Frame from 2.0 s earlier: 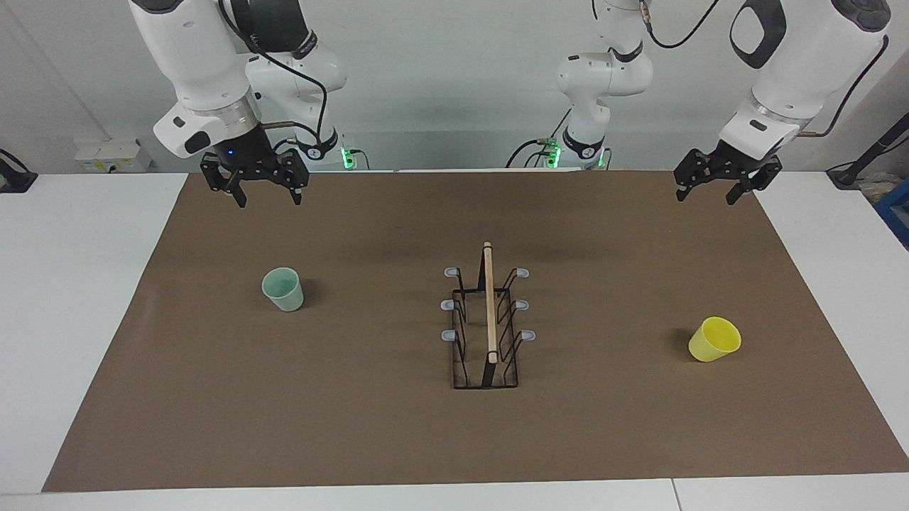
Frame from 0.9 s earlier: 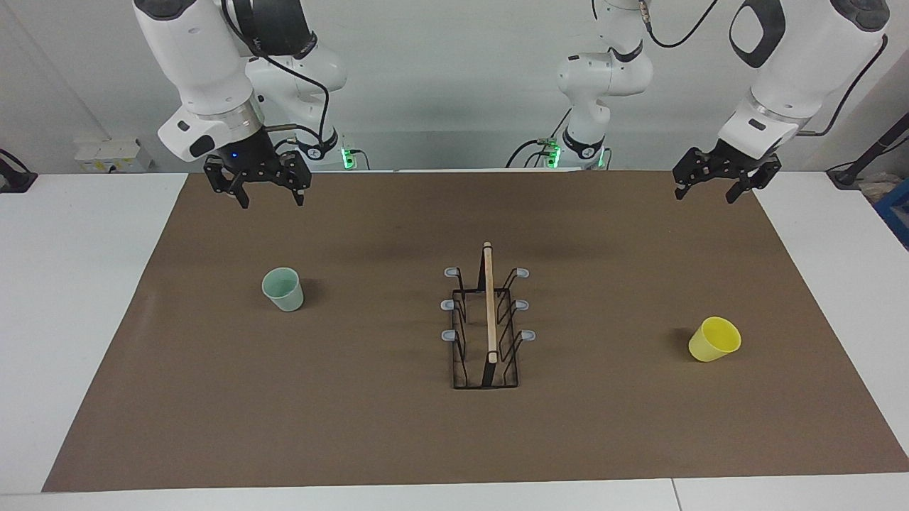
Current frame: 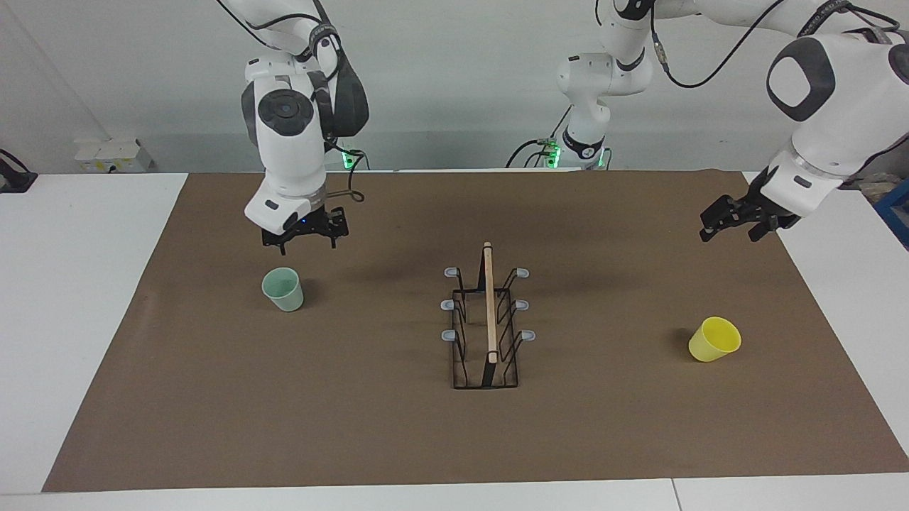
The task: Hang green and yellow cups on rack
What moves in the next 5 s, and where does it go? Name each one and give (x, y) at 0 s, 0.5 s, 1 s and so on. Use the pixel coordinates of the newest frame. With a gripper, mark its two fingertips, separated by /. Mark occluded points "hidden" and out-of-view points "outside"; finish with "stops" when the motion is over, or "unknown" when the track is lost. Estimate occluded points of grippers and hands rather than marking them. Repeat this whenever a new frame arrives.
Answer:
yellow cup: (714, 339) (714, 339) (714, 339) (714, 339) (714, 339) (714, 339) (714, 339) (714, 340) (712, 341) (709, 342) (695, 348)
robot's left gripper: (706, 237)/(751, 236) (716, 272)/(748, 259) (726, 305)/(740, 282) (754, 322)/(752, 292) (776, 340)/(760, 305) (792, 360)/(763, 325) (748, 350)/(722, 316) (736, 351)/(705, 319) (724, 357)/(690, 327) (714, 365)/(680, 335) (703, 371)/(680, 351)
robot's right gripper: (285, 250)/(331, 245) (282, 268)/(324, 256) (285, 274)/(324, 257) (275, 272)/(306, 246) (280, 287)/(302, 259) (296, 318)/(309, 288) (300, 323)/(311, 293) (298, 320)/(309, 290) (293, 313)/(305, 284) (292, 307)/(303, 278) (274, 307)/(287, 277)

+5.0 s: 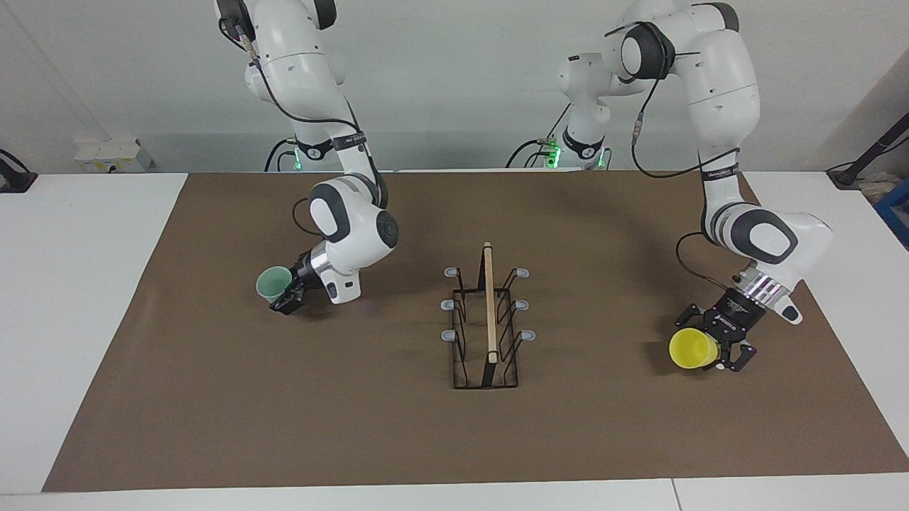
green cup: (277, 285) (274, 284) (275, 280) (292, 270) (340, 258) (384, 251) (418, 246) (433, 240) (451, 238) (459, 244) (464, 247)
yellow cup: (695, 348) (695, 338) (678, 323) (626, 303) (571, 291) (540, 272) (524, 265) (517, 279) stops
robot's left gripper: (703, 371)/(680, 351) (708, 366)/(685, 347) (696, 342)/(680, 322) (632, 333)/(631, 313) (579, 320)/(588, 302) (547, 294)/(561, 279) (530, 285)/(547, 272) (521, 284)/(548, 265) (546, 290)/(579, 270) (582, 289)/(617, 273) (629, 274)/(669, 264)
robot's right gripper: (274, 307)/(287, 277) (272, 308)/(284, 280) (267, 304)/(278, 283) (297, 288)/(313, 269) (331, 274)/(350, 255) (368, 271)/(391, 251) (414, 270)/(437, 244) (440, 259)/(463, 233) (450, 259)/(472, 237) (460, 266)/(479, 244) (464, 268)/(485, 245)

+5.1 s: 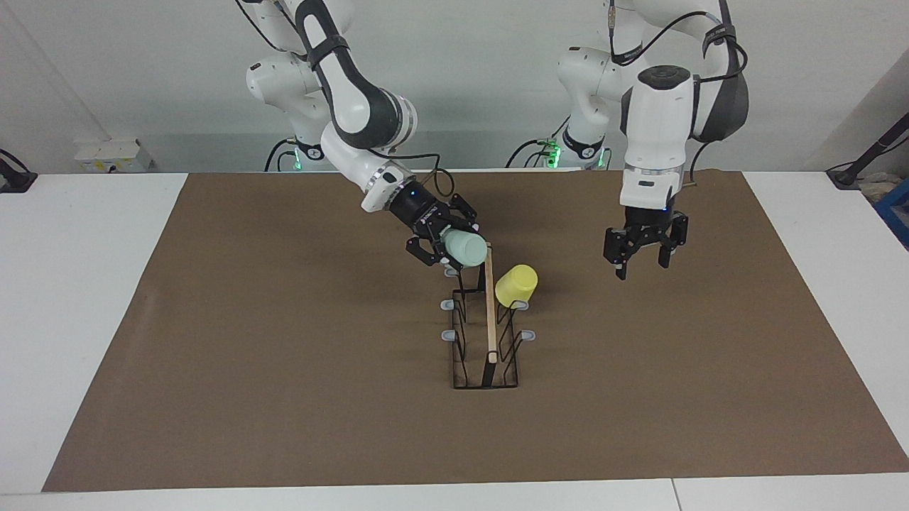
green cup: (464, 247) (467, 257) (467, 258) (463, 259) (461, 261) (462, 268) (458, 277) stops
robot's left gripper: (635, 270)/(676, 262) (678, 242)/(722, 241) (709, 230)/(753, 231) (721, 223)/(765, 224) (715, 213)/(758, 216) (697, 210)/(742, 213) stops
robot's right gripper: (464, 269)/(485, 245) (466, 280)/(486, 256) (466, 279)/(486, 256) (462, 278)/(482, 255) (462, 278)/(480, 255) (461, 291)/(479, 268) (456, 291)/(483, 261) (460, 281)/(487, 250) (440, 291)/(460, 258) (388, 276)/(398, 238) (343, 234)/(350, 195)

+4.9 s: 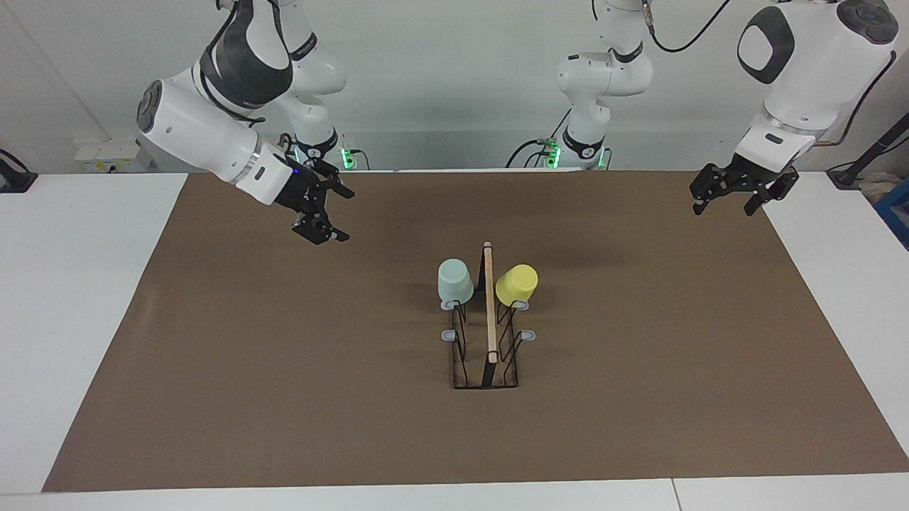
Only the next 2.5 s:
robot's right gripper: (347, 238)/(352, 199) (331, 231)/(352, 194) (289, 223)/(327, 195) (280, 220)/(322, 197) (253, 217)/(301, 210) (255, 215)/(302, 212)

